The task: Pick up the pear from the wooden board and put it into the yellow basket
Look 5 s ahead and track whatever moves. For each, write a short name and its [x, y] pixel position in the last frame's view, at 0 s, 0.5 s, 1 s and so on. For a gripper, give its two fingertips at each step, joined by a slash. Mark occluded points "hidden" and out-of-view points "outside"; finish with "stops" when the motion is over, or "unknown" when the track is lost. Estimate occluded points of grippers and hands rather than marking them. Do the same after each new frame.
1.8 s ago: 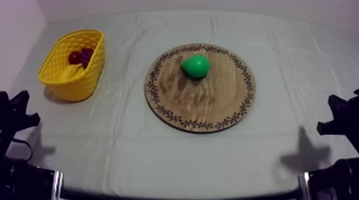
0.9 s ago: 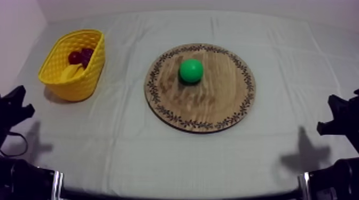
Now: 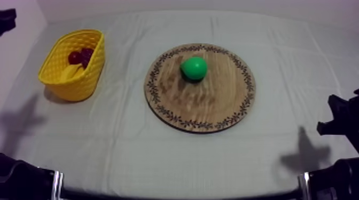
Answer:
robot's left gripper: [15, 19]/[15, 19] outside outside outside outside outside/[170, 1] outside/[168, 15] [153, 9]/[167, 38] [168, 35]/[176, 64] [184, 47]/[192, 75] [186, 54]/[193, 81]

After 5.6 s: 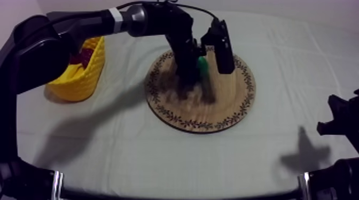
green pear: [196, 68] [186, 50] [170, 33] [128, 16] [91, 6] [79, 27] [66, 47] [67, 46] [78, 79] [79, 75] [77, 74]
robot's left gripper: [187, 59]/[193, 79] [188, 55]/[192, 73] [164, 28]/[170, 45] [116, 23]/[124, 39] [79, 2]/[94, 10] [59, 32]/[74, 35] [63, 47]/[77, 49] [62, 45]/[79, 47] [56, 42]/[85, 44] [53, 24]/[64, 24] [32, 16]/[36, 16]

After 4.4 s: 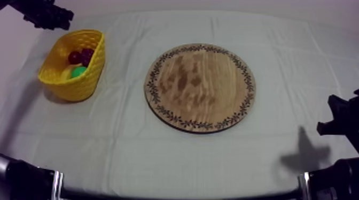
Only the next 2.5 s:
robot's left gripper: [54, 28]/[70, 29] [37, 15]/[42, 15] [12, 29]/[12, 29] [17, 69]/[17, 69] [28, 87]/[28, 87] [33, 95]/[33, 95]

